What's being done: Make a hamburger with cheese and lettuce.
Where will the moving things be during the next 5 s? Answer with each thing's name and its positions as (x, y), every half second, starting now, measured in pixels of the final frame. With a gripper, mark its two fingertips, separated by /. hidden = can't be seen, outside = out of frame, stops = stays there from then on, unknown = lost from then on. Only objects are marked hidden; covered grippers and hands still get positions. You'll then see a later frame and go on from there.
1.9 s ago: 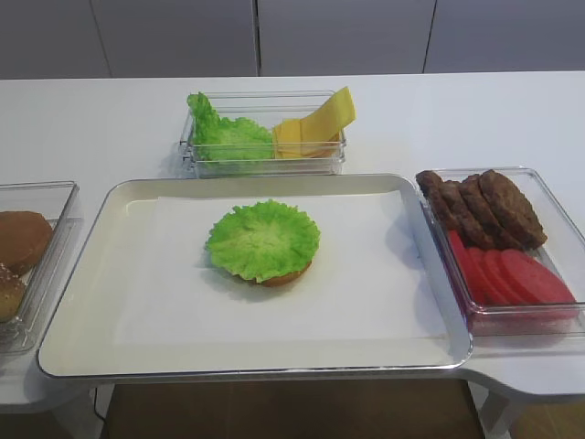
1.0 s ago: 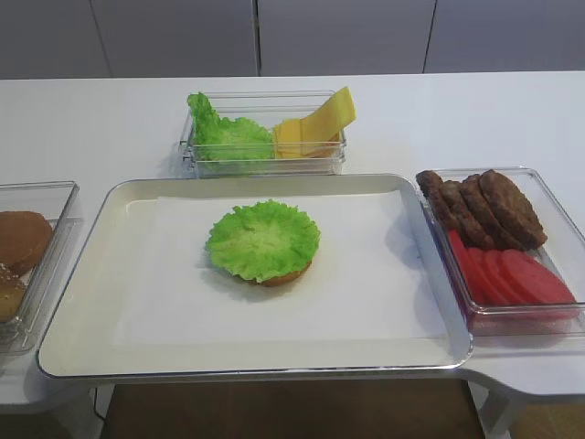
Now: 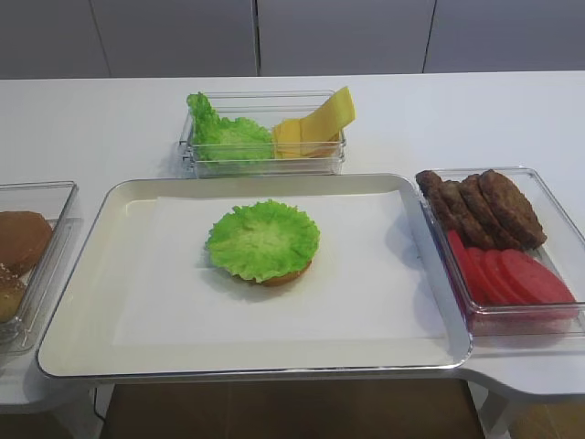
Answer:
robot's right gripper: outside outside outside (583, 231)/outside (465, 208)/(520, 207) (428, 230)/(479, 228) (422, 245)/(471, 243) (421, 246)/(471, 244) (448, 279)/(499, 274) (433, 270)/(483, 268) (435, 266)/(485, 263)

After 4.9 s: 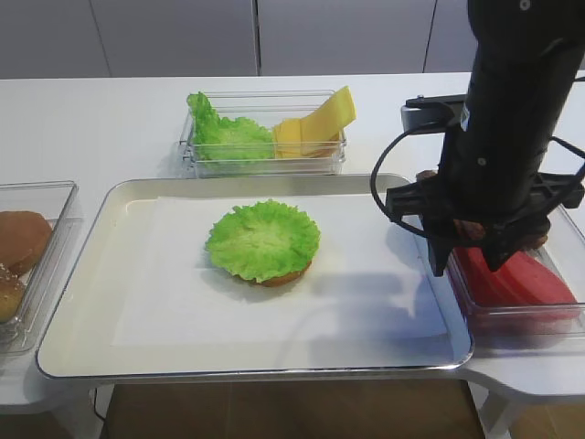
red tomato slice: (464, 265) (468, 268) (472, 270) (474, 265) (463, 232) (430, 172) (384, 174) (338, 175) (304, 179) (305, 190) (305, 197)
robot's right gripper: (435, 266)/(485, 263) (442, 262)/(468, 260) (452, 261)/(462, 260) (454, 250)/(464, 249) (450, 212)/(460, 211) (423, 150)/(433, 150) (352, 144)/(361, 144) (320, 145)/(328, 144) (300, 163)/(308, 161) (296, 182)/(304, 181) (295, 181)/(304, 180)

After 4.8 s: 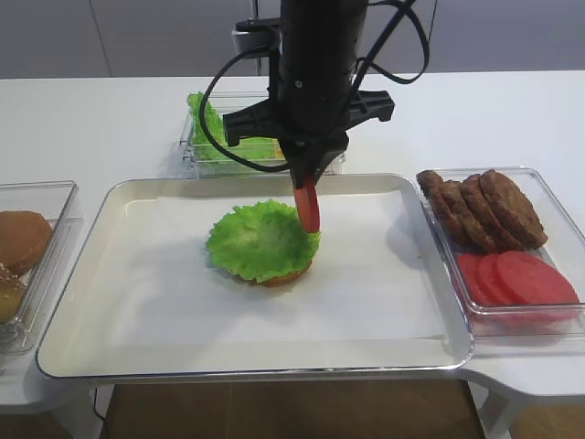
red tomato slice: (305, 196) (305, 199) (304, 203) (304, 204) (302, 206) (300, 207) (298, 209) (296, 211) (295, 212) (294, 214) (291, 216)
robot's right gripper: (296, 182)/(304, 180) (295, 184)/(304, 182) (295, 188)/(303, 186) (295, 188)/(303, 186) (290, 191)/(298, 189) (287, 193)/(295, 191) (287, 193)/(295, 191) (281, 195)/(293, 193) (280, 196)/(291, 194) (274, 198)/(291, 195) (268, 201)/(285, 197)

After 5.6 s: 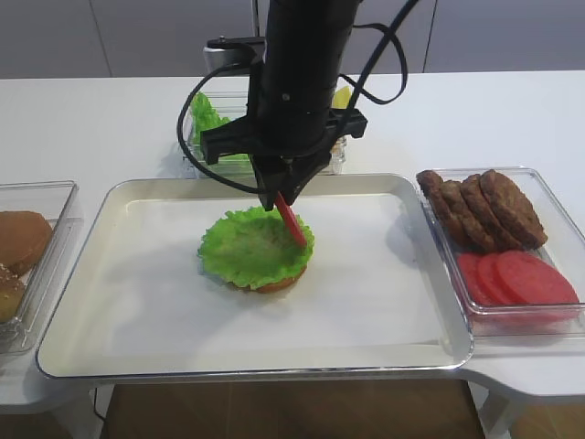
red tomato slice: (289, 218) (287, 219) (273, 227) (256, 236) stops
robot's right gripper: (263, 203)/(280, 200) (256, 206)/(274, 202) (250, 207)/(278, 202) (246, 208)/(275, 203) (250, 178)/(282, 173) (319, 145)/(354, 136) (496, 105)/(537, 97) outside outside outside outside

